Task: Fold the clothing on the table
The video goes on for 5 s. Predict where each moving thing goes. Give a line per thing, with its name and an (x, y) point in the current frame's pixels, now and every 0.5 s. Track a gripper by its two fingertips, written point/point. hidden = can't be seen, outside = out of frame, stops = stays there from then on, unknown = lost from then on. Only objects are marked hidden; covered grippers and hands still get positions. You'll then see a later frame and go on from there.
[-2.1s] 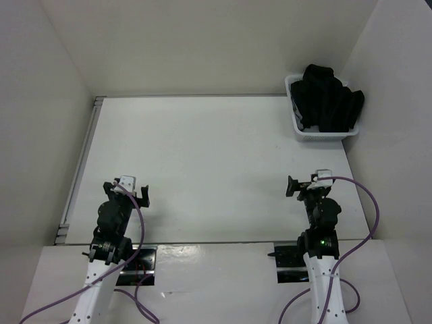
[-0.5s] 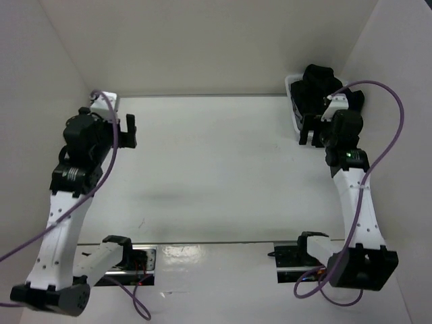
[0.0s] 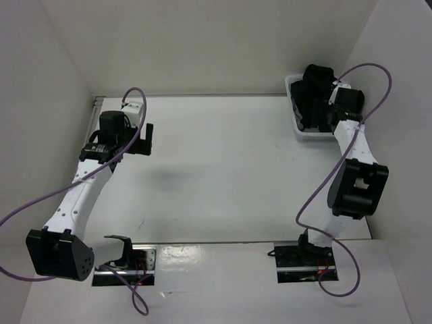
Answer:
black pleated skirt: (325, 101) (325, 101) (323, 99) (324, 94) (311, 105) (271, 139) (251, 158) (250, 160) (249, 160) (247, 161) (243, 162)
robot's left gripper: (127, 140)/(151, 144) (129, 141)/(152, 146) (130, 143)/(153, 147) (130, 143)/(154, 147) (131, 143)/(155, 148) (134, 144)/(156, 149) (135, 147)/(157, 153) (132, 149)/(155, 155) stops
robot's right gripper: (317, 123)/(340, 125) (321, 115)/(343, 116) (328, 118)/(330, 118) (329, 97)/(329, 97) (304, 66)/(304, 66) (240, 152)/(256, 134) (228, 170)/(241, 151) (215, 183)/(226, 164) (208, 192)/(216, 175) (206, 175)/(206, 175) (200, 165)/(200, 165)

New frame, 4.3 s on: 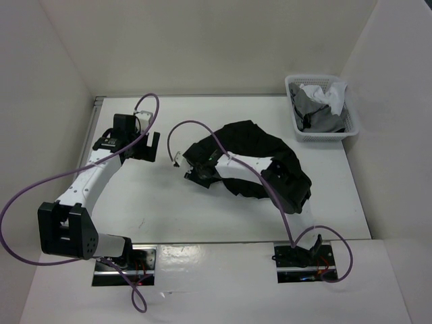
black pleated skirt: (248, 160) (245, 161) (241, 163) (238, 165) (244, 172) (231, 178) (222, 184) (219, 185) (219, 186) (218, 187) (215, 189)
robot's left gripper: (132, 150)/(155, 155) (132, 150)/(155, 155) (134, 150)/(156, 155) (141, 151)/(162, 158) (150, 147)/(169, 159) (161, 145)/(177, 160) (184, 141)/(196, 155) (190, 138)/(199, 146) (195, 141)/(195, 141) (206, 130)/(206, 130) (231, 141)/(231, 141)
robot's right gripper: (205, 183)/(208, 175) (208, 176)/(208, 176) (202, 145)/(202, 145) (269, 100)/(269, 100) (239, 125)/(239, 125) (209, 130)/(209, 130) (197, 135)/(197, 135) (192, 141)/(192, 141) (194, 140)/(194, 140) (215, 139)/(228, 125) (255, 126)/(273, 116)

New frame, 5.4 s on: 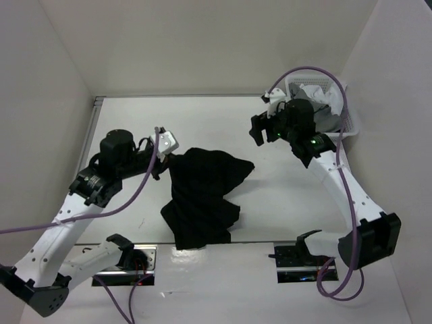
black pleated skirt: (203, 195) (196, 198) (195, 198) (195, 198) (195, 198) (195, 198) (195, 196) (199, 180) (203, 164) (202, 156) (200, 144)
robot's left gripper: (180, 158)/(180, 158) (172, 172)/(172, 172) (171, 169)/(171, 169) (171, 169)/(171, 169) (171, 169)/(171, 169) (171, 169)/(171, 169) (172, 170)/(172, 170) (172, 170)/(172, 170) (169, 147)/(169, 147) (156, 123)/(156, 123) (151, 115)/(151, 115)
robot's right gripper: (249, 132)/(267, 121) (230, 155)/(243, 143) (231, 167)/(240, 159) (231, 159)/(238, 155) (227, 163)/(231, 161) (226, 161)/(229, 160) (225, 159)/(227, 159) (225, 158)/(225, 158) (239, 122)/(239, 122) (254, 116)/(255, 116) (263, 105)/(263, 105)

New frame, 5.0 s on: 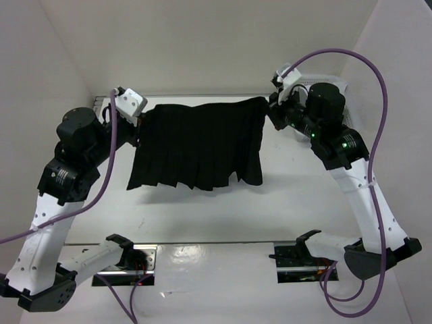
black pleated skirt: (200, 144) (201, 148) (202, 161) (205, 189) (209, 188) (212, 180) stops
robot's left gripper: (151, 114)/(151, 114) (154, 118)/(154, 118) (144, 147)/(144, 147) (158, 153)/(158, 153) (173, 142)/(173, 142) (152, 117)/(172, 129) (150, 124)/(171, 134) (138, 144)/(160, 151) (134, 149)/(157, 154) stops
robot's right gripper: (263, 105)/(263, 105) (264, 104)/(265, 103) (268, 121)/(268, 121) (262, 139)/(263, 139) (256, 138)/(257, 137) (249, 127)/(264, 117) (230, 131)/(248, 117) (213, 162)/(229, 152) (202, 155)/(221, 149) (203, 156)/(222, 151) (204, 160)/(222, 153)

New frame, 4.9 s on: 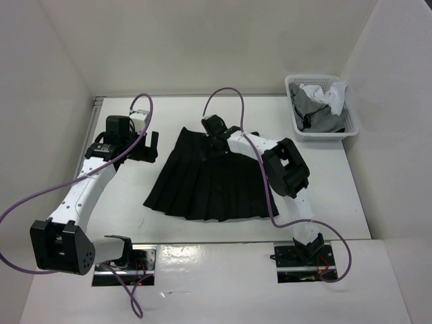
black pleated skirt: (213, 179) (213, 189) (213, 194) (213, 194) (213, 194) (213, 194) (213, 194) (214, 194) (215, 194) (213, 182) (212, 178)
robot's left gripper: (134, 149)/(157, 154) (134, 149)/(157, 154) (142, 144)/(163, 150) (163, 148)/(171, 150) (170, 146)/(176, 148) (174, 149)/(174, 149) (174, 150)/(174, 150) (175, 151)/(175, 151) (176, 151)/(176, 151) (174, 138)/(174, 138) (169, 112)/(169, 112)
robot's right gripper: (204, 159)/(223, 153) (199, 170)/(217, 161) (199, 159)/(217, 146) (250, 143)/(270, 135) (254, 142)/(273, 134) (256, 138)/(269, 134) (248, 138)/(257, 135) (247, 143)/(252, 141) (247, 144)/(247, 144) (250, 134)/(250, 134) (254, 114)/(254, 114)

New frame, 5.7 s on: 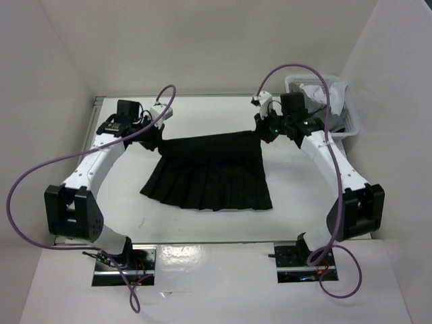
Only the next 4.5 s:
black pleated skirt: (211, 173) (218, 187) (223, 199) (223, 199) (223, 199) (219, 191) (213, 180) (206, 172) (200, 166) (197, 163)
robot's left gripper: (162, 143)/(162, 143) (158, 167)/(159, 169) (153, 170)/(155, 177) (150, 157)/(166, 175) (144, 159)/(164, 168) (140, 158)/(161, 165) (139, 159)/(161, 166) (139, 159)/(161, 165) (133, 156)/(153, 160) (142, 155)/(154, 156)
robot's right gripper: (255, 134)/(255, 134) (257, 170)/(257, 170) (256, 205)/(256, 187) (233, 196)/(240, 177) (225, 194)/(239, 182) (226, 198)/(242, 187) (218, 184)/(234, 172) (203, 161)/(217, 148) (200, 158)/(212, 145) (200, 158)/(211, 145)

